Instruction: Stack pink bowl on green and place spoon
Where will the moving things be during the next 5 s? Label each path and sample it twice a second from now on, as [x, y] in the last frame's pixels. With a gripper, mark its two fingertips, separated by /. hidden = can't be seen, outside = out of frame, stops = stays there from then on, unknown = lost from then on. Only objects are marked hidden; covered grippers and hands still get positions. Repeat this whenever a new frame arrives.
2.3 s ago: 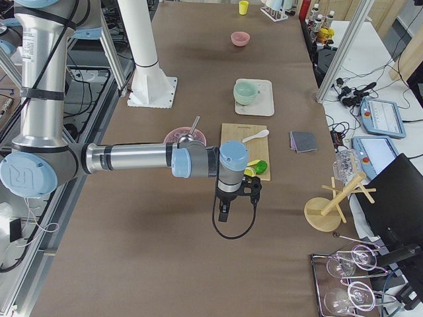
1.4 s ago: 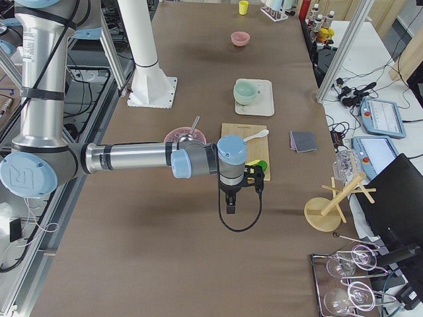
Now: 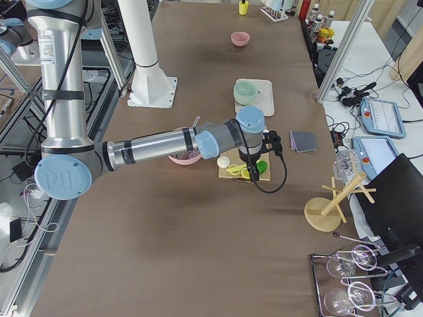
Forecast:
small pink bowl: [240, 39] [240, 39] [240, 39] [240, 39] [240, 39] [243, 40] [251, 40] [252, 52] [252, 67] [250, 79] [248, 84]
robot's left gripper: [243, 0]/[240, 4] [241, 13]/[240, 18] [242, 24]/[241, 29] [241, 31]/[240, 34] [240, 33]/[240, 35] [241, 34]/[241, 34] [247, 33]/[247, 33] [248, 41]/[248, 41] [243, 59]/[244, 59] [245, 73]/[246, 73] [242, 78]/[242, 78]
robot's right gripper: [247, 159]/[253, 179] [249, 152]/[254, 169] [250, 150]/[254, 166] stops

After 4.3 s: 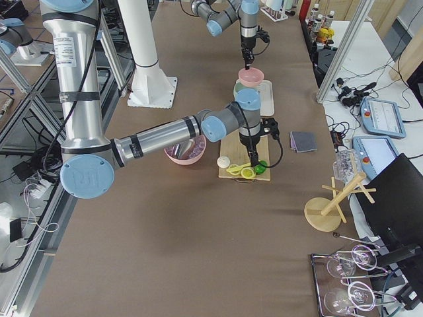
small pink bowl: [251, 77] [249, 82] [246, 87] stops
robot's left gripper: [245, 70]/[245, 70] [243, 76]/[243, 77] [241, 80]/[241, 80] [241, 81]/[241, 81] [241, 82]/[241, 82] [242, 79]/[244, 83] [241, 69]/[244, 74] [243, 40]/[243, 46] [247, 16]/[245, 22] outside/[241, 3] outside
robot's right gripper: [249, 148]/[253, 165] [248, 148]/[253, 165] [249, 148]/[254, 165] [249, 148]/[253, 165] [249, 148]/[253, 165] [249, 148]/[254, 165] [248, 147]/[253, 163] [248, 138]/[254, 154] [246, 127]/[253, 140] [242, 124]/[250, 136] [244, 127]/[251, 139]

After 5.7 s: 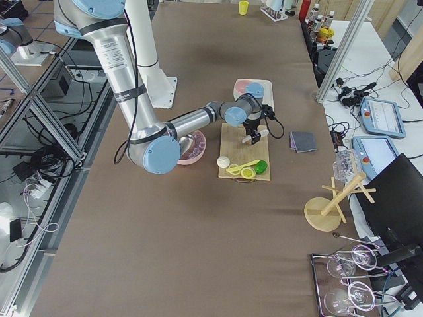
white spoon: [256, 136] [256, 136] [257, 135] [257, 133] [258, 132] [261, 108] [261, 91] [255, 89] [249, 87] [246, 85] [244, 83]
robot's right gripper: [248, 135]/[253, 143] [249, 134]/[254, 141] [248, 134]/[252, 141] [249, 137]/[251, 139] [251, 134]/[253, 136] [257, 113]/[258, 115] [253, 85]/[253, 87] [245, 81]/[246, 83] [242, 85]/[242, 87] stops

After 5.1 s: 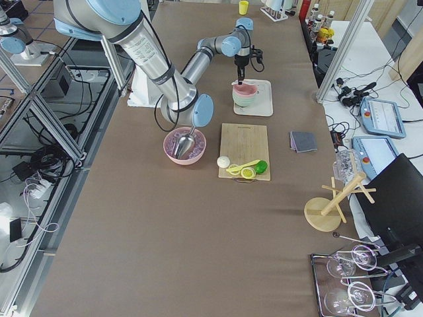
white spoon: [244, 83] [243, 87] [241, 89] stops
robot's left gripper: outside/[238, 0] outside/[238, 0] outside/[238, 0] outside/[238, 0] outside/[235, 1] outside outside outside stops
robot's right gripper: [239, 83]/[240, 85] [238, 87]/[238, 89] [237, 87]/[238, 90] [240, 82]/[242, 91] [258, 87]/[261, 97] [272, 107]/[276, 120] [273, 150]/[277, 167] [241, 194]/[243, 216] [228, 197]/[228, 220] stops

